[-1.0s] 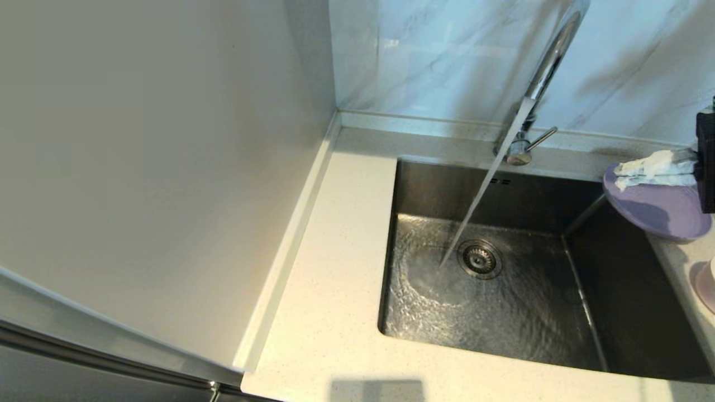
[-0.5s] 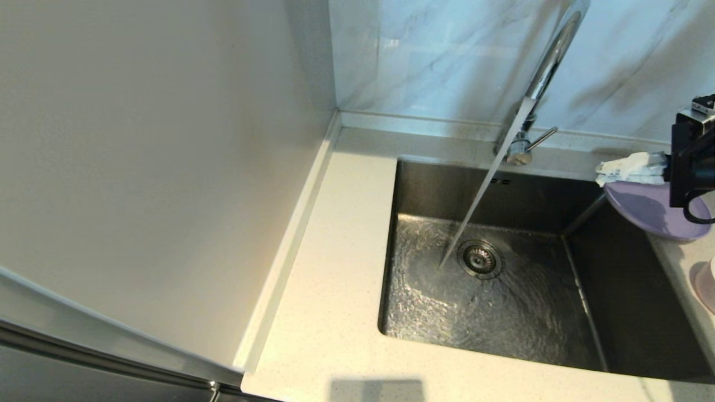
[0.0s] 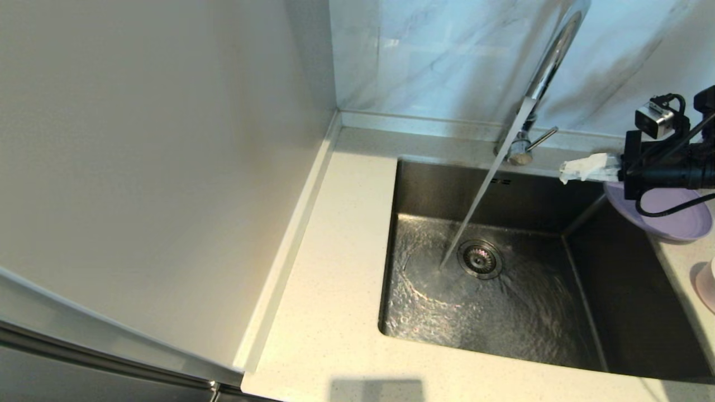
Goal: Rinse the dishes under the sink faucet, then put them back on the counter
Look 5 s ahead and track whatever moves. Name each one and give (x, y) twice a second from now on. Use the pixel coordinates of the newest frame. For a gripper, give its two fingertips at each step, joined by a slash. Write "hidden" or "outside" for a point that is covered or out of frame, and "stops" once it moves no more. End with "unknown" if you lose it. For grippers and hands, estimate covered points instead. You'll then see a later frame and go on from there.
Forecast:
robot's right gripper: (562, 173)/(562, 174) (552, 157)/(552, 158) (543, 146)/(543, 146) (547, 131)/(548, 132) (556, 126)/(557, 127) (550, 141)/(550, 141) (538, 136)/(538, 136) (545, 119)/(546, 119) (574, 96)/(574, 97) outside outside

